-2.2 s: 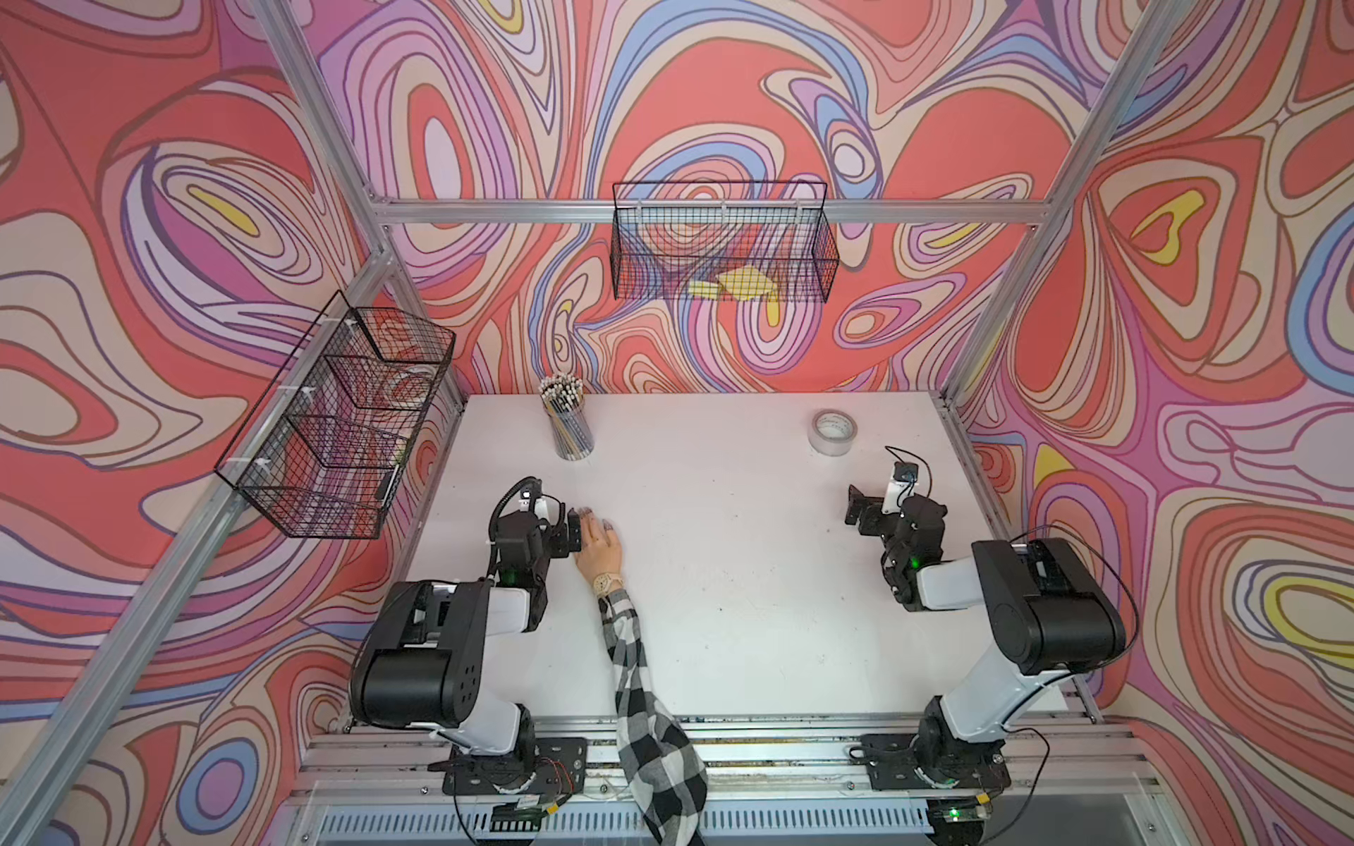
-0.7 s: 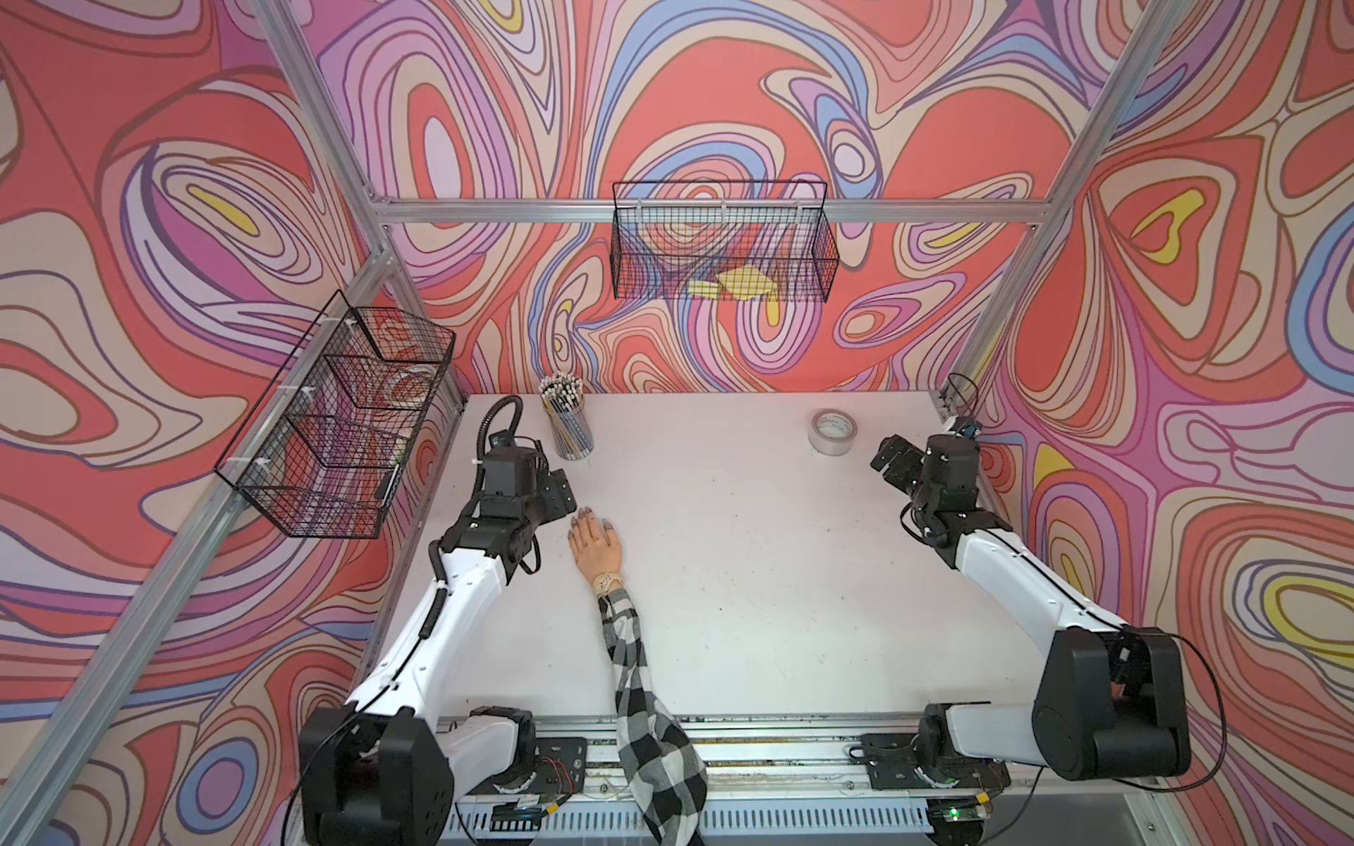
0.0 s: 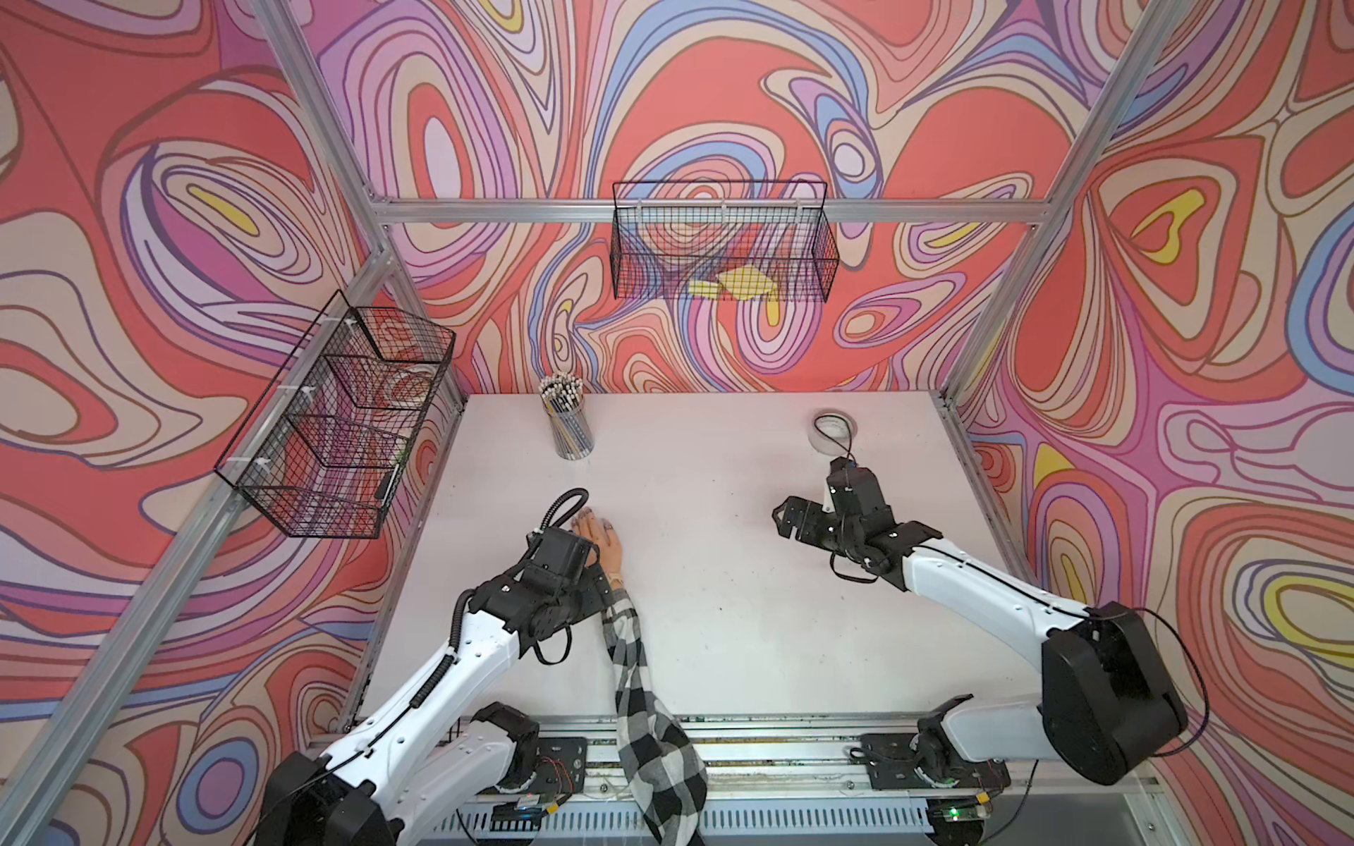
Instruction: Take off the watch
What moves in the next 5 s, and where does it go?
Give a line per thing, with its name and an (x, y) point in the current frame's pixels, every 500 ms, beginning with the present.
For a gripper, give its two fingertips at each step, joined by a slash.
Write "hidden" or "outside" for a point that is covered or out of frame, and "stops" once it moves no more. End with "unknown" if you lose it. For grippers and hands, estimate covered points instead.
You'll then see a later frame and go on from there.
mannequin arm with checkered sleeve: (641, 702) (641, 702) (641, 702) (655, 698) (679, 689) (700, 681) (704, 681) (720, 684) (724, 687) (714, 689) (711, 689)
black wristwatch: (611, 586) hidden hidden hidden hidden (716, 567) (723, 567) (746, 563) (747, 562) (723, 565) (713, 565)
robot's left gripper: (561, 611)/(605, 588) (587, 614)/(631, 593) (600, 617)/(632, 602) (635, 604)/(646, 600) (679, 579)/(692, 575) (714, 578)/(727, 575) (720, 581)/(734, 578) (694, 548)/(732, 542) (630, 547)/(670, 531) (611, 563)/(650, 544) (612, 565)/(650, 547)
robot's right gripper: (776, 514)/(818, 527) (751, 520)/(789, 531) (753, 516)/(791, 527) (750, 516)/(788, 526) (726, 512)/(756, 522) (718, 515)/(739, 525) (720, 522)/(727, 526) (749, 530)/(758, 534) (758, 533)/(769, 534) (698, 542)/(729, 538) (714, 516)/(754, 523)

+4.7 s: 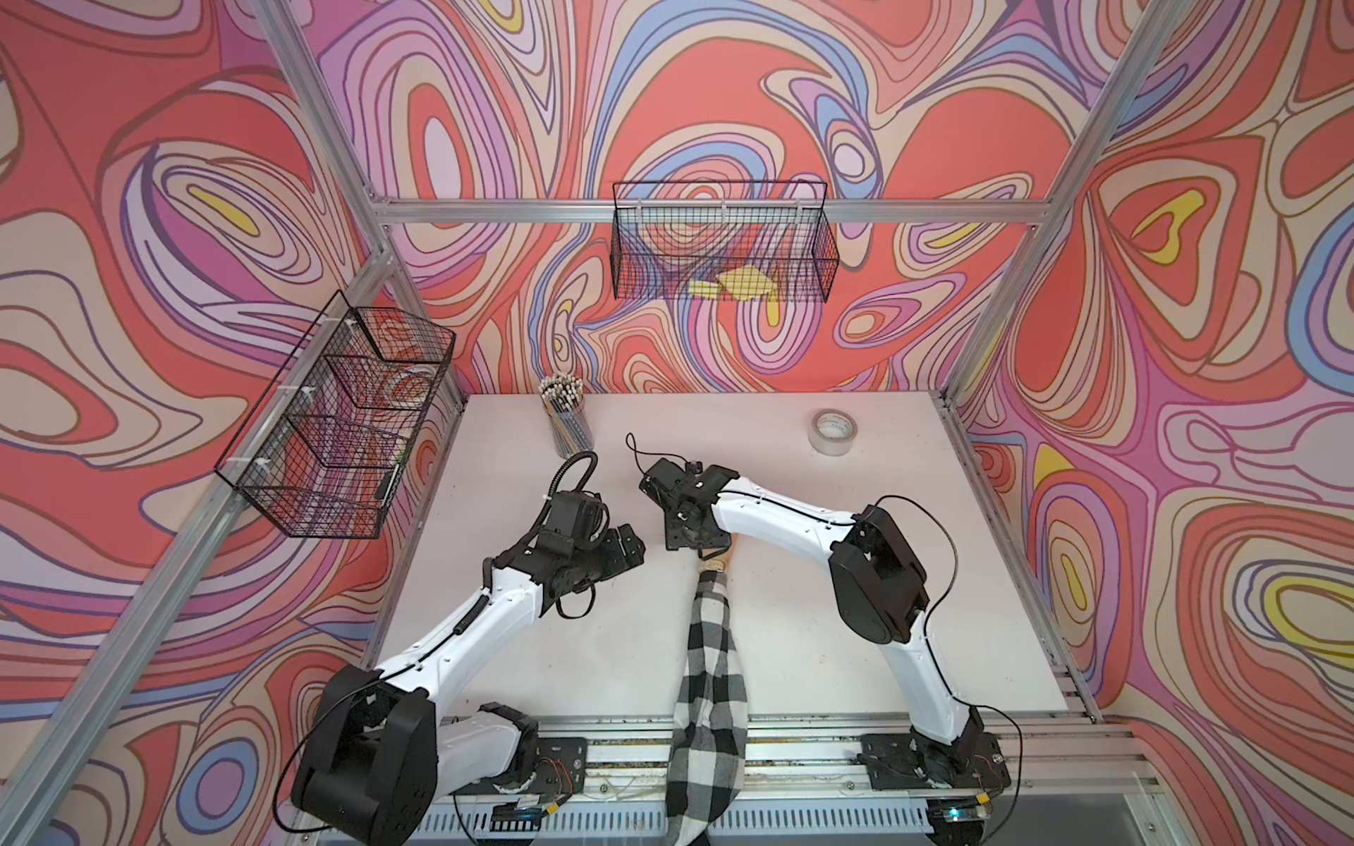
robot's left gripper: (604, 566)/(643, 547) (625, 557)/(662, 540) (651, 556)/(687, 538) (657, 568)/(692, 551) (653, 574)/(688, 558) (655, 581)/(689, 565) (662, 584)/(696, 568) (662, 587)/(696, 572) stops
robot's right gripper: (680, 537)/(714, 535) (747, 517)/(783, 532) (736, 538)/(764, 549) (712, 547)/(737, 551) (707, 553)/(729, 556) (709, 556)/(728, 559) (709, 558)/(728, 561) (712, 561)/(721, 562) (718, 562)/(723, 563) (718, 548)/(739, 554) (707, 560)/(728, 562)

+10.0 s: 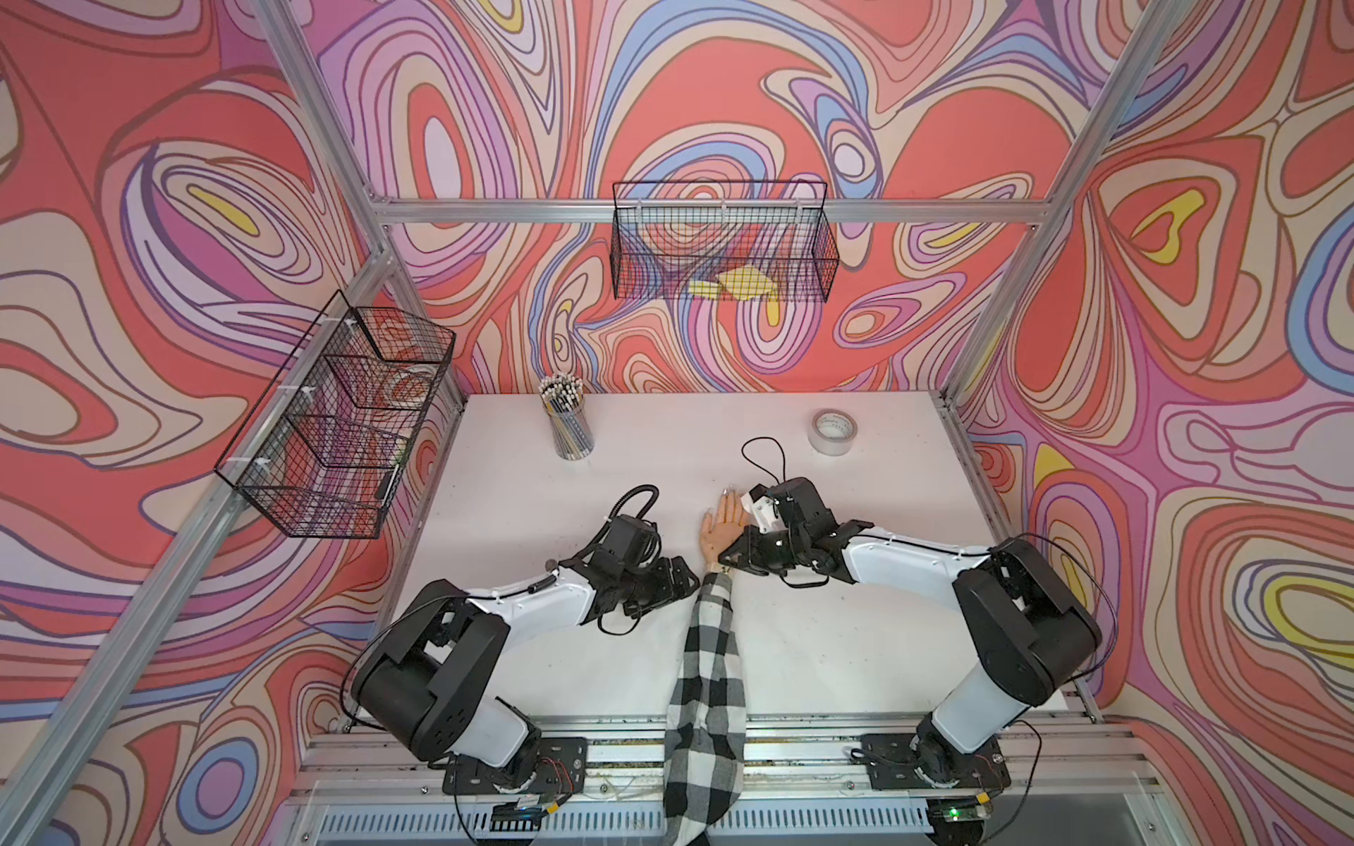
robot's left gripper: (665, 599)/(699, 585) (663, 591)/(698, 578) (652, 577)/(687, 562) (651, 574)/(685, 559) (654, 577)/(688, 562) (656, 581)/(690, 566) (665, 578)/(699, 563) (681, 572)/(715, 560) (685, 582)/(720, 571) stops
robot's right gripper: (720, 560)/(721, 560) (722, 541)/(740, 545) (698, 553)/(735, 552) (724, 564)/(745, 563) (734, 567)/(747, 567) (735, 564)/(749, 564) (737, 567)/(747, 567) (741, 569)/(742, 569) (742, 567)/(743, 567) (741, 567)/(742, 567) (728, 562)/(729, 562)

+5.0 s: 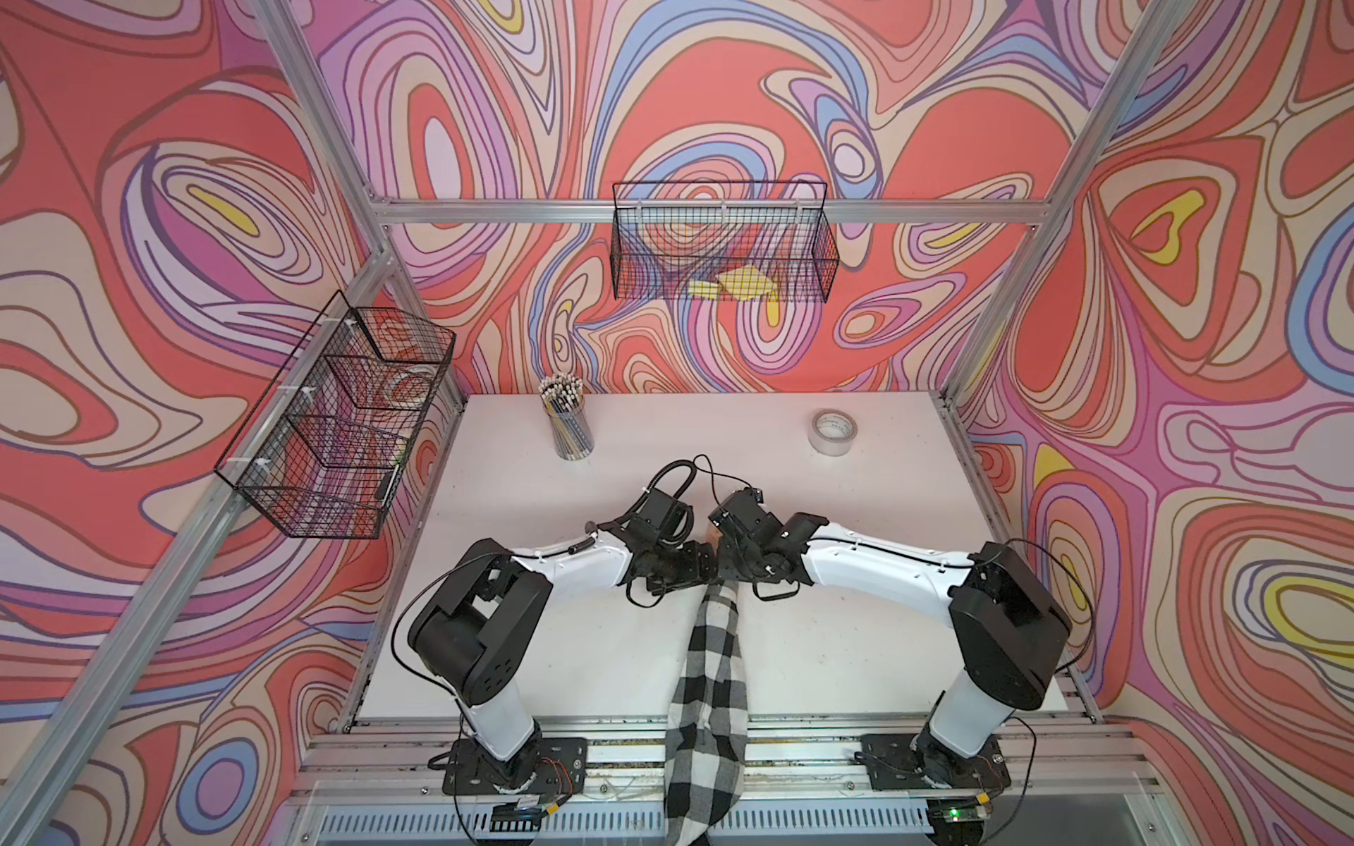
robot's right gripper: (730, 563)/(731, 563) (746, 560)/(747, 560) (755, 568)/(756, 568) (746, 561)/(747, 562) (746, 562)/(747, 562) (747, 562)/(748, 563) (764, 577)/(765, 578) (755, 576)/(756, 576) (738, 563)/(739, 563) (744, 564)/(745, 564) (751, 574)/(752, 574)

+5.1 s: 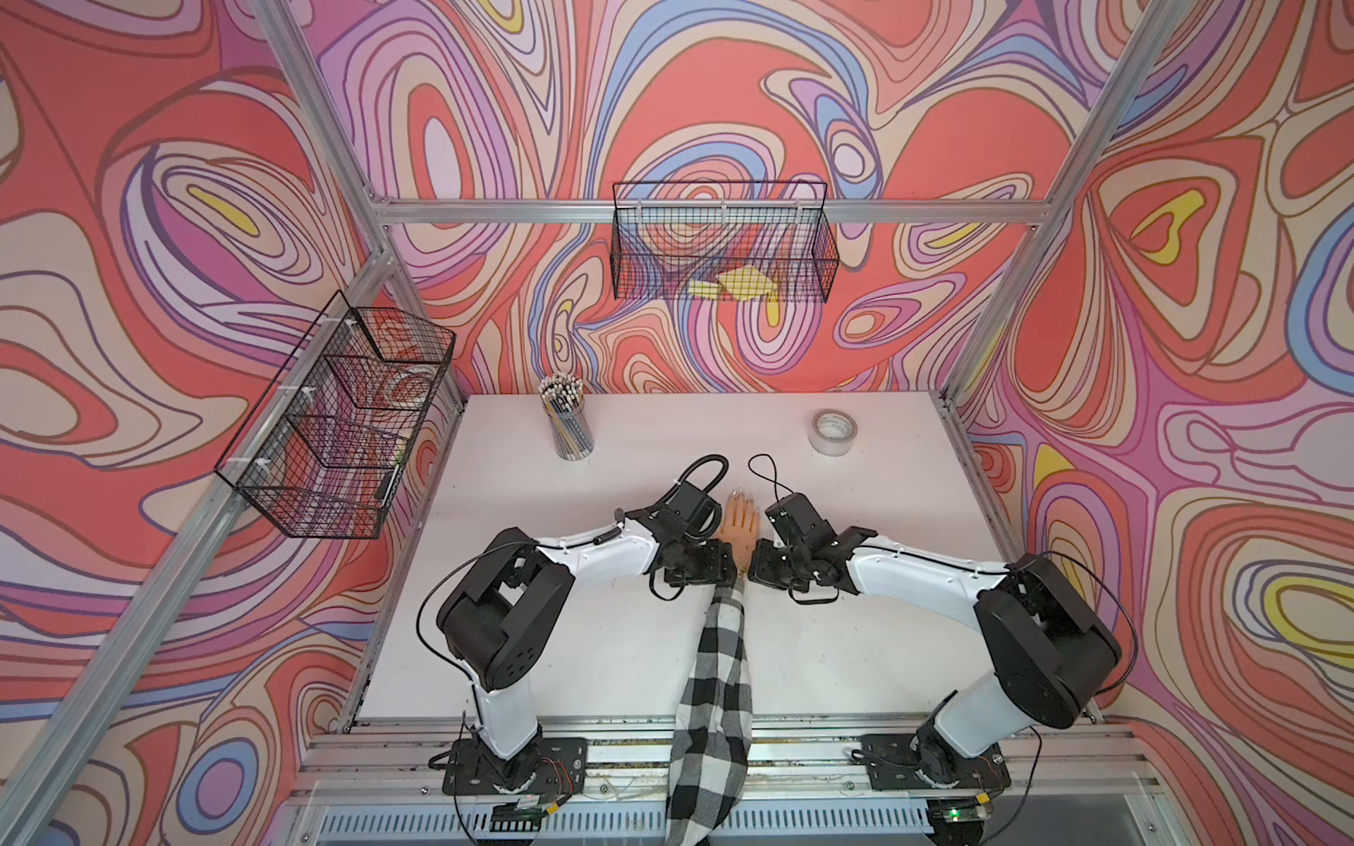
robot's left gripper: (701, 578)/(734, 575) (678, 568)/(718, 564) (674, 591)/(707, 587) (672, 594)/(704, 589) (681, 579)/(714, 574) (694, 567)/(726, 561) stops
robot's right gripper: (750, 572)/(751, 572) (742, 564)/(742, 564) (720, 560)/(721, 560) (714, 559)/(715, 559) (732, 562)/(733, 562) (732, 563)/(733, 563) (735, 561)/(736, 561) (736, 561)/(737, 562) (749, 539)/(761, 543) (741, 566)/(751, 573) (729, 565)/(736, 570)

